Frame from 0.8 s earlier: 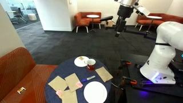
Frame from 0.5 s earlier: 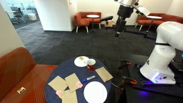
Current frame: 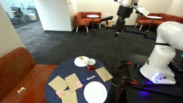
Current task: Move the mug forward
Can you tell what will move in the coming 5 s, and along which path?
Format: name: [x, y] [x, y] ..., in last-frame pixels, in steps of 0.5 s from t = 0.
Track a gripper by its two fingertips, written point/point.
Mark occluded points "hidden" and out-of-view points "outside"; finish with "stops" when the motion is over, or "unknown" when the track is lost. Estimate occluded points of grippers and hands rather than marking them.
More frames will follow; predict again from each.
gripper: [115, 31]/[115, 36] [110, 35]/[108, 39] [105, 41]/[101, 45] [100, 48]/[95, 53] [98, 52]/[92, 57] [96, 55]/[90, 60] [94, 58]/[88, 63] [92, 60]/[86, 65] [91, 61]/[85, 66] [91, 61]/[85, 66] [91, 64]/[87, 67]

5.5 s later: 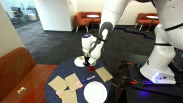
red and white mug: [91, 66] [91, 65] [90, 64] [85, 63] [80, 63] [75, 63] [72, 63] [69, 64] stops
gripper: [89, 66]/[88, 67] [89, 66]/[88, 66] [87, 65]/[87, 65] [83, 63]/[83, 64] [78, 64]/[78, 64] [74, 64]/[73, 64] [70, 64]/[70, 64] [68, 65]/[67, 66] [66, 65]/[64, 67] [66, 60]/[61, 66] [68, 55]/[63, 61]

